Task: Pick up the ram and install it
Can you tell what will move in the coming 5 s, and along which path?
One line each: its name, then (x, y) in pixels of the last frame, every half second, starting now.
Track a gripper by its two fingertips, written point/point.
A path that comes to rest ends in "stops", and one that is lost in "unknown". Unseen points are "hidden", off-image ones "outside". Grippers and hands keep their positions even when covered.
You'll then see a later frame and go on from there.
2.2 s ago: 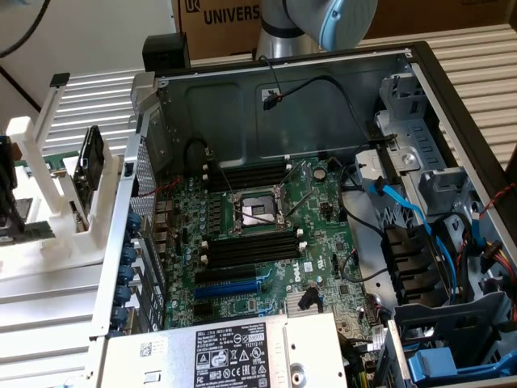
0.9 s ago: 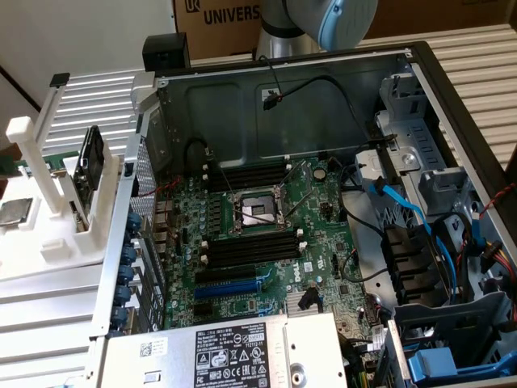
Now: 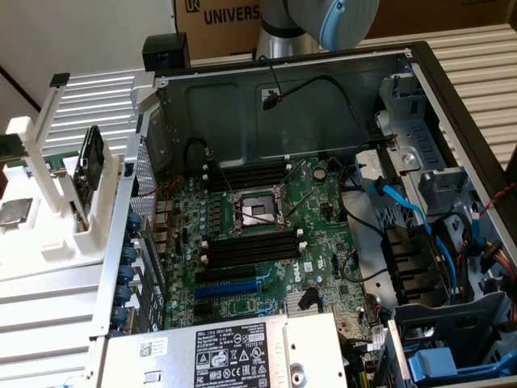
green RAM stick: (0, 152) (9, 144) (18, 135) (27, 127) (35, 118) (51, 114) (69, 110) (88, 107) (108, 105) (128, 102) (148, 100)
black robot gripper: outside outside outside outside (49, 115)/(52, 110) (64, 112)/(66, 107) (82, 109)/(83, 104) (102, 106)/(103, 102) (122, 104)/(123, 99) (142, 101)/(143, 96) (162, 98)/(162, 94)

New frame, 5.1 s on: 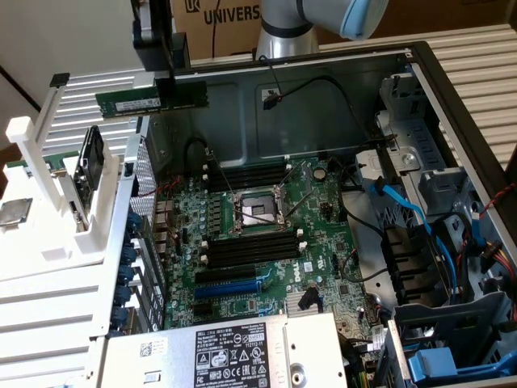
green RAM stick: (152, 99) (170, 98) (184, 101) (193, 107) (201, 118) (209, 128) (213, 132) (216, 135) (216, 135) (217, 136) (221, 139)
black robot gripper: (166, 98)/(166, 93) (185, 97)/(185, 92) (199, 99)/(199, 94) (208, 105)/(208, 100) (216, 116)/(216, 111) (225, 126)/(225, 121) (229, 131)/(229, 126) (232, 133)/(232, 129) (232, 134)/(232, 129) (233, 135)/(233, 130) (237, 137)/(237, 133)

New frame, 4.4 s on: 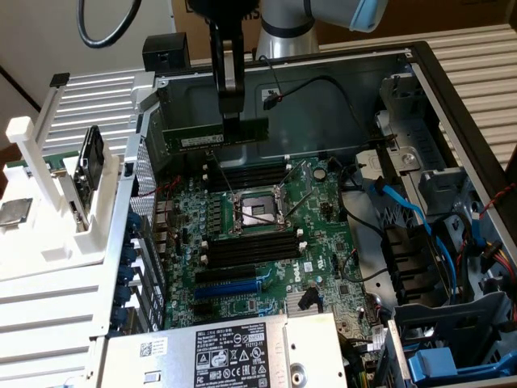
green RAM stick: (216, 136) (220, 139) (225, 141) (229, 144) (233, 147) (235, 153) (238, 158) (240, 165) (243, 173) (246, 187) (249, 201)
black robot gripper: (232, 134)/(232, 129) (236, 137)/(236, 132) (240, 140)/(240, 135) (245, 142)/(245, 138) (248, 146)/(248, 141) (250, 151)/(250, 146) (253, 156)/(253, 151) (255, 162)/(255, 158) (258, 171)/(257, 166) (261, 185)/(260, 181) (264, 200)/(263, 195)

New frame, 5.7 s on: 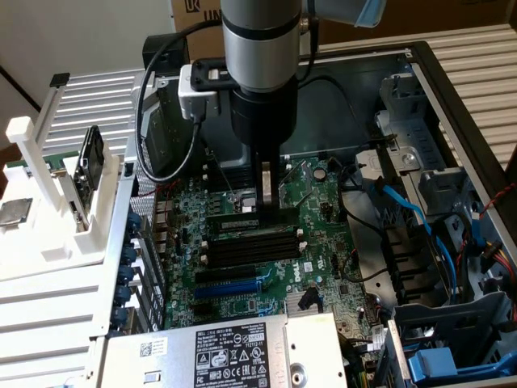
green RAM stick: (253, 221) (253, 224) (254, 227) (254, 228) (254, 229) (254, 231) (254, 233) (254, 235) (254, 237) stops
black robot gripper: (268, 220)/(267, 215) (269, 222)/(268, 218) (269, 225)/(268, 220) (269, 226)/(268, 221) (269, 227)/(269, 222) (270, 229)/(269, 224) (270, 231)/(270, 227) (271, 233)/(270, 229) (271, 235)/(270, 230) stops

